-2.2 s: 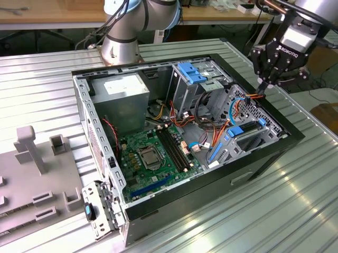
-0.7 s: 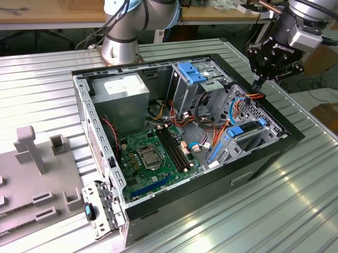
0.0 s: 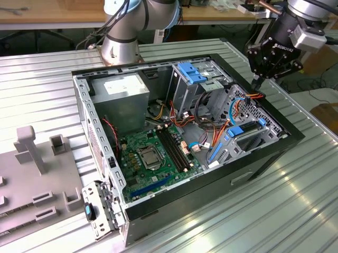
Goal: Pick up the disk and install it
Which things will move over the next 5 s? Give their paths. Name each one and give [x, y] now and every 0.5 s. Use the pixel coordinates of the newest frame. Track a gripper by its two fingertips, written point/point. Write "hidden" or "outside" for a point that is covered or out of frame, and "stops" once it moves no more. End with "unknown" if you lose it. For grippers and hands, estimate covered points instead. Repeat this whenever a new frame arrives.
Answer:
gripper: [256, 85]/[256, 85] [256, 84]/[257, 84] [256, 84]/[256, 84] [256, 84]/[257, 84] [261, 83]/[261, 83] [265, 85]/[265, 85] stops

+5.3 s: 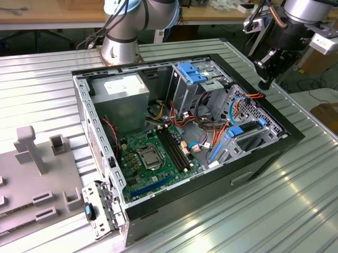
gripper: [263, 86]/[263, 86] [263, 87]/[263, 87] [259, 90]/[266, 87] [258, 92]/[266, 89] [259, 92]/[267, 89] [259, 92]/[267, 90] [258, 92]/[267, 89] [258, 92]/[267, 90] [260, 92]/[264, 91] stops

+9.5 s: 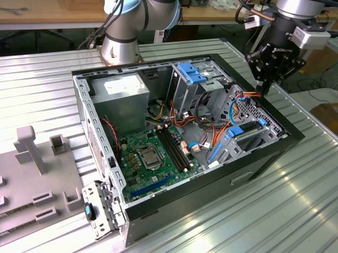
SATA power cable connector: [261, 94] [260, 95] [259, 96] [258, 96] [257, 97] [255, 97] [254, 97] stops
gripper: [260, 91]/[263, 91] [260, 92]/[262, 92] [259, 92]/[262, 93] [259, 93]/[261, 94] [258, 93]/[260, 94] [257, 94]/[259, 95] [257, 95]/[259, 96] [253, 93]/[256, 94] [253, 94]/[255, 95] [254, 96]/[256, 97] [256, 96]/[259, 97]

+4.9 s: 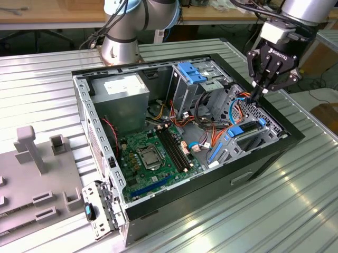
SATA power cable connector: [253, 99] [252, 99] [251, 99] [252, 102] [255, 108] [255, 110] [255, 112] stops
gripper: [256, 96]/[259, 97] [256, 97]/[258, 98] [254, 97]/[256, 99] [254, 97]/[256, 99] [259, 103]/[261, 105] [260, 106]/[262, 108] stops

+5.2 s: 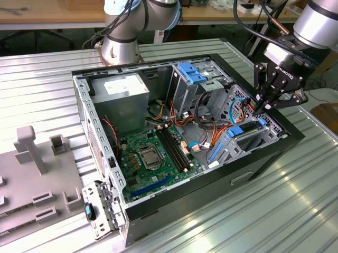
SATA power cable connector: [256, 114] [256, 114] [256, 116] [255, 118] [254, 119] [254, 120] [253, 121] stops
gripper: [259, 109]/[261, 111] [260, 109]/[262, 111] [260, 110]/[262, 112] [258, 113]/[260, 114] [257, 114]/[259, 116] [258, 117]/[259, 119] stops

